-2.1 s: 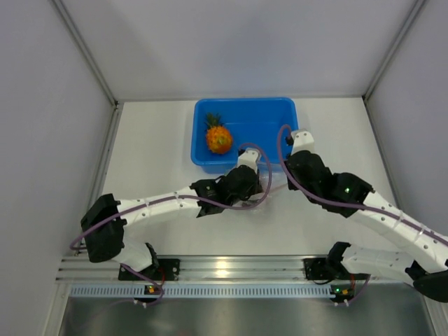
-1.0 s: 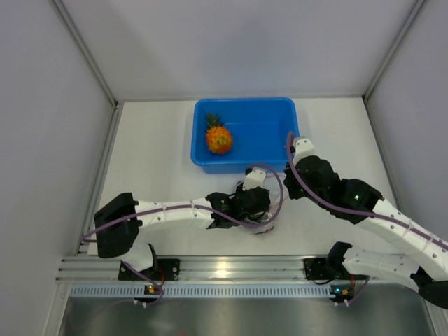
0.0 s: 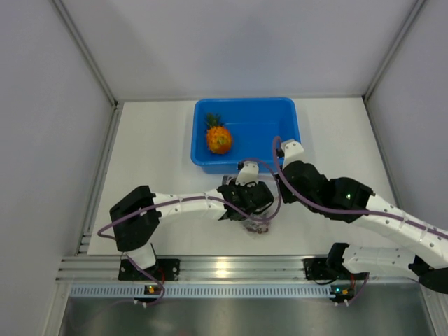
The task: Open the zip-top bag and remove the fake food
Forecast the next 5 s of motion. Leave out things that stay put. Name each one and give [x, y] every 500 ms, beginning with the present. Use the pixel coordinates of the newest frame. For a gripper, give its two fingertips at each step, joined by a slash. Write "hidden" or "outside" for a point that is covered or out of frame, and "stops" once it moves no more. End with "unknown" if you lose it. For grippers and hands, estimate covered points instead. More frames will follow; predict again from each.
green toy watermelon: hidden hidden hidden hidden [245, 206] [246, 201] [241, 191] [241, 185] [244, 180] [244, 173] hidden
robot's left gripper: [228, 195]/[250, 199] [231, 188]/[253, 192] [234, 187]/[255, 191] [235, 196]/[256, 202] [239, 197]/[259, 206] [237, 193]/[257, 202] [231, 187]/[252, 194] [235, 182]/[257, 187] [238, 181]/[260, 186] [236, 175]/[259, 176] [235, 176]/[258, 175]
robot's right gripper: [280, 185]/[280, 184] [277, 185]/[277, 185] [277, 184]/[278, 184] [275, 176]/[275, 176] [268, 171]/[268, 171] [262, 176]/[262, 176] [268, 183]/[269, 183] [269, 183]/[269, 183] [262, 180]/[262, 179] [259, 185]/[259, 185] [262, 183]/[262, 183]

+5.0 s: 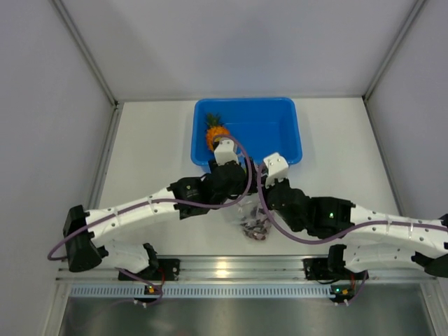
clear zip-top bag: [250, 203] [248, 201] [246, 207] [254, 203] [264, 202] [266, 200] [259, 198] [256, 196] [258, 197] [262, 197] [266, 198]
green toy watermelon: hidden [242, 178] [240, 167] [237, 138] [239, 131] [249, 147] [260, 154] [266, 156] stops
dark red toy grapes: [256, 223] [258, 223] [258, 223] [258, 222] [259, 220] [259, 220] [260, 220] [262, 219] [262, 218] [264, 217] [268, 216]
robot's left gripper: [235, 177]/[258, 176] [228, 176]/[249, 173] [228, 165]/[247, 164] [217, 130]/[239, 124] [225, 123]/[246, 118] [233, 129]/[256, 127] [221, 114]/[244, 112] [241, 146]/[257, 149] [260, 172]/[260, 172] [269, 205]/[269, 205] [271, 218]/[271, 218]
robot's right gripper: [261, 183]/[262, 183] [267, 178]/[267, 178] [262, 184]/[262, 184] [277, 191]/[277, 191] [288, 193]/[288, 193] [292, 192]/[293, 192] [287, 181]/[287, 181] [273, 167]/[274, 167] [271, 163]/[272, 163] [272, 164]/[273, 164] [276, 164]/[276, 164]

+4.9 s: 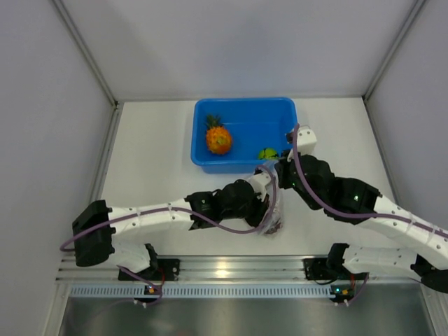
clear zip-top bag: [266, 198] [268, 198] [269, 196] [276, 192] [277, 191] [276, 186] [274, 188] [274, 190] [270, 188] [272, 188] [279, 188]
dark red toy grapes: [267, 216] [270, 214] [270, 207] hidden hidden hidden hidden hidden hidden hidden hidden
robot's left gripper: [271, 217]/[271, 217] [270, 217]/[270, 217] [266, 212]/[269, 214] [267, 208]/[283, 212] [265, 207]/[283, 211] [262, 200]/[282, 205] [254, 202]/[272, 207] [255, 203]/[273, 207] [255, 198]/[270, 201] [257, 193]/[276, 198] [268, 197]/[270, 197]
robot's right gripper: [276, 163]/[277, 163] [275, 169]/[275, 169] [283, 179]/[284, 178] [295, 187]/[295, 186] [296, 192]/[296, 192] [300, 187]/[301, 187] [290, 201]/[290, 201] [294, 199]/[294, 199] [292, 198]/[293, 198] [291, 204]/[291, 204] [294, 208]/[294, 208]

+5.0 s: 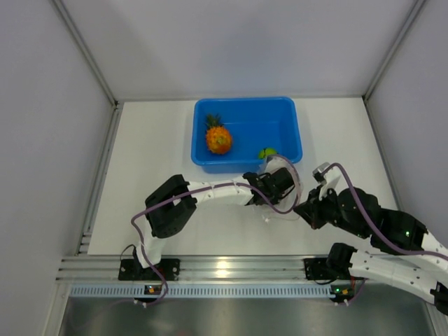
robot's left gripper: [268, 197]/[270, 197] [271, 197]/[271, 197] [272, 201]/[272, 201] [268, 208]/[268, 208] [264, 201]/[264, 201] [263, 200]/[273, 204] [263, 193]/[281, 198] [273, 190]/[283, 192] [276, 190]/[276, 190] [273, 198]/[273, 198] [278, 207]/[278, 207]
robot's right gripper: [294, 208]/[294, 208] [299, 195]/[300, 194] [299, 182]/[300, 182] [293, 186]/[293, 186] [297, 204]/[298, 204] [291, 202]/[291, 202] [292, 209]/[292, 209] [295, 214]/[295, 214] [299, 200]/[300, 200] [297, 174]/[298, 173] [292, 167]/[293, 167]

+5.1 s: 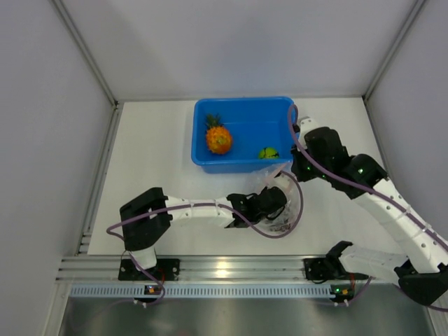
clear zip-top bag: [276, 197] [269, 191] [274, 193] [274, 196] [279, 203] [278, 209] [272, 204] [269, 198] [276, 203] [279, 206] [279, 208]
dark red toy grapes: [278, 218] hidden [277, 200] [276, 203] [281, 217] [274, 217] [269, 210] [264, 202] [269, 206] stops
robot's left gripper: [276, 207]/[276, 207] [271, 195]/[271, 195] [273, 190]/[273, 190] [269, 194]/[269, 194] [278, 211]/[278, 211] [272, 210]/[272, 210] [267, 198]/[267, 198] [264, 190]/[264, 190] [270, 195]/[270, 195] [267, 197]/[267, 197] [264, 199]/[264, 199]
robot's right gripper: [293, 168]/[293, 168] [296, 177]/[296, 177] [295, 180]/[296, 180] [299, 171]/[299, 171] [296, 167]/[297, 167] [298, 175]/[298, 175] [299, 174]/[299, 174] [280, 185]/[280, 185] [273, 189]/[277, 187] [271, 194]/[280, 191] [278, 191]/[279, 191]

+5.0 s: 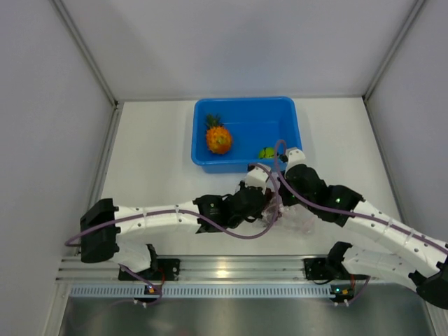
clear zip-top bag: [279, 209] [275, 214] [272, 215] [266, 207] [267, 198] [265, 198] [270, 197] [275, 195] [271, 197] [275, 203] [286, 197]
dark red toy grapes: [269, 204] [263, 203] [255, 196] [251, 187] [250, 187] [252, 180] [257, 174] [263, 167] [256, 158] [253, 143] [243, 119]
robot's left gripper: [264, 199]/[264, 199] [259, 197]/[259, 197] [258, 189]/[258, 189] [249, 182]/[249, 182] [255, 187]/[255, 187] [253, 178]/[253, 178] [258, 170]/[258, 170] [263, 167]/[263, 167] [250, 151]/[250, 151] [251, 135]/[251, 135] [236, 109]/[236, 109]
robot's right gripper: [279, 191]/[280, 190] [276, 194]/[277, 194] [270, 197]/[271, 196] [270, 190]/[270, 190] [271, 180]/[272, 180] [269, 184]/[269, 184] [271, 192]/[271, 192] [282, 187]/[283, 187] [277, 185]/[277, 185] [283, 187]/[283, 187] [298, 190]/[299, 190]

